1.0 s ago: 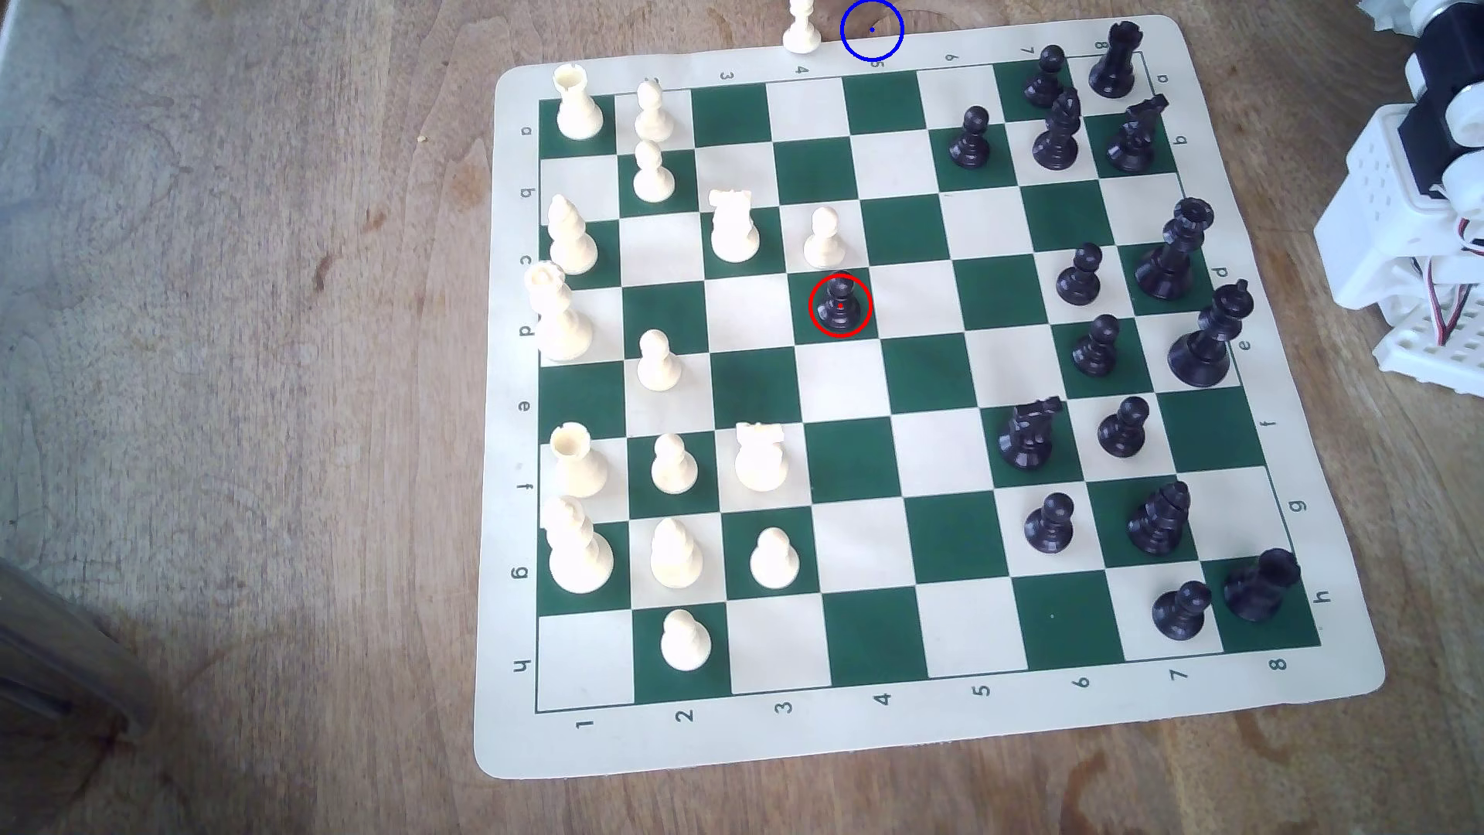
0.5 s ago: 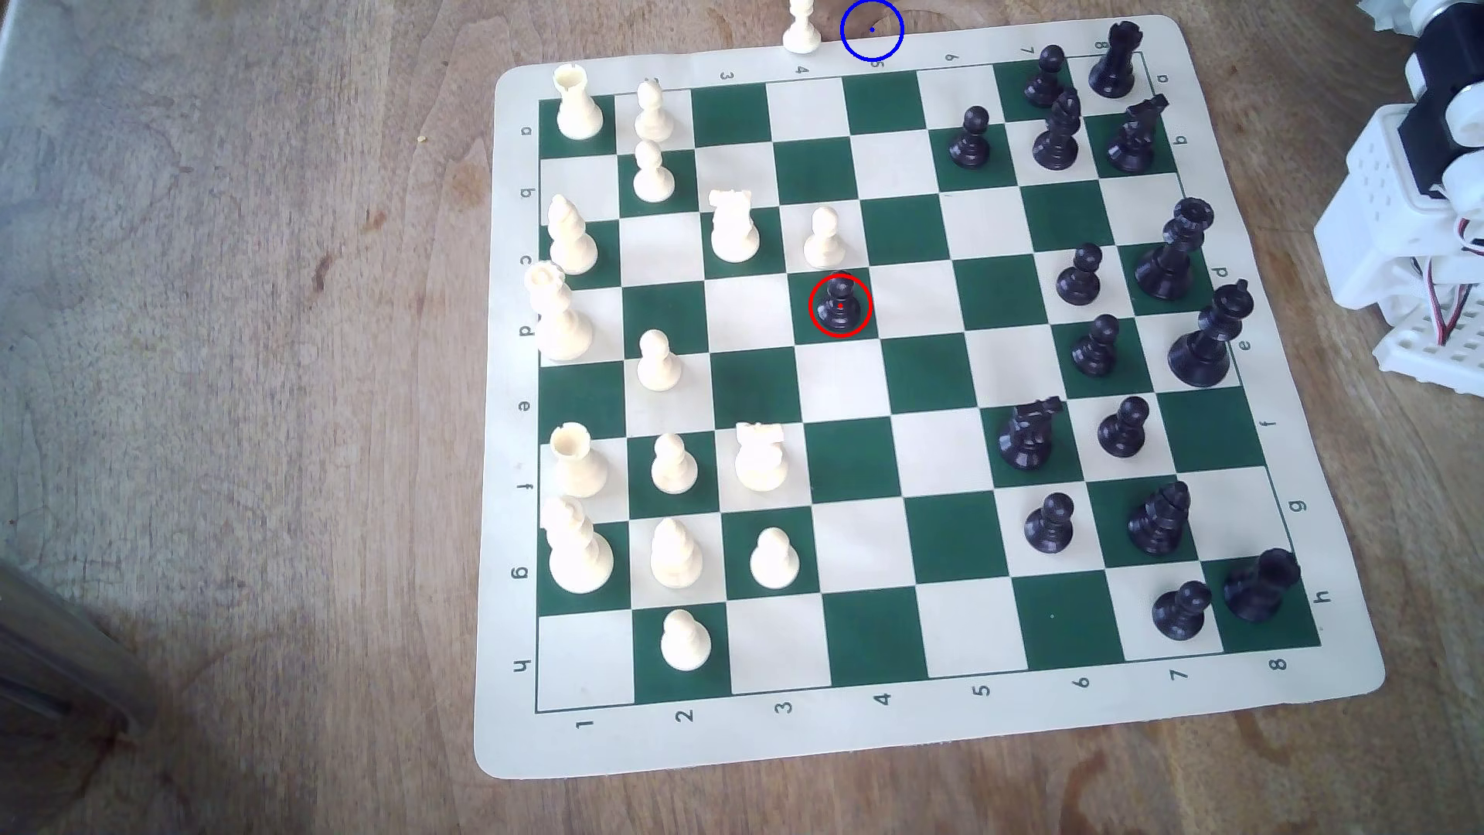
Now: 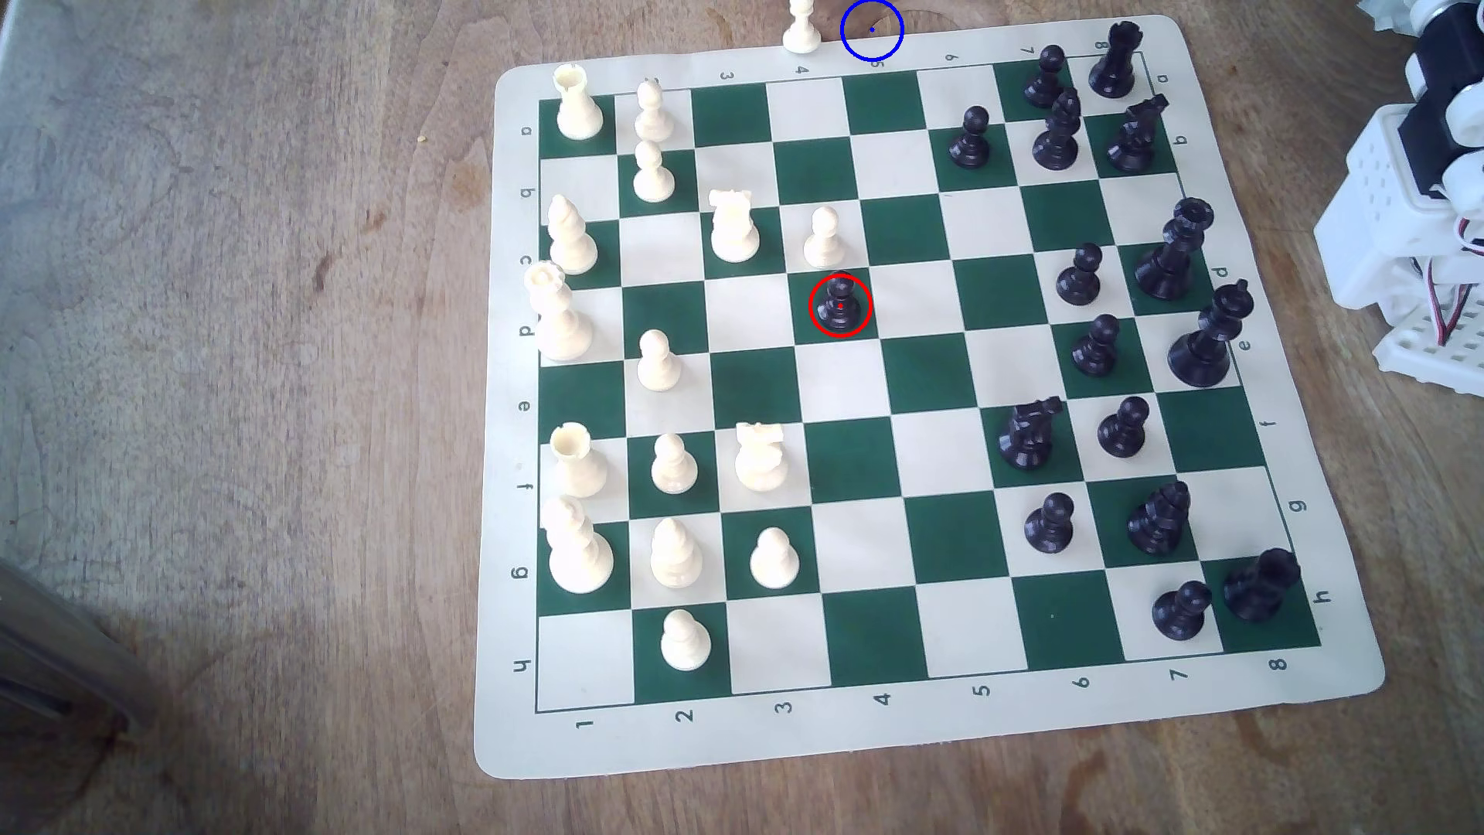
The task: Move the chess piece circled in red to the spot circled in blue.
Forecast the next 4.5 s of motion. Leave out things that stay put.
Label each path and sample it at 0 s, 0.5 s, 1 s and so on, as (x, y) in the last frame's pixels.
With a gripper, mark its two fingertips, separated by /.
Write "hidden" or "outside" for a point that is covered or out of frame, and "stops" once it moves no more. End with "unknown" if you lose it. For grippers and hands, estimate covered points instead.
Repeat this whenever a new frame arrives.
black pawn: (839, 304) (839, 304) (839, 304) (839, 304) (839, 304) (841, 283) (851, 176) (861, 70) hidden (874, 32)
gripper: outside (968, 44)/(968, 45) (861, 198)/(860, 216) (815, 253)/(812, 272) (831, 275)/(829, 292) (832, 279)/(829, 293) (847, 273)/(844, 284) (852, 124)/(848, 134) outside (872, 4)/(866, 13)

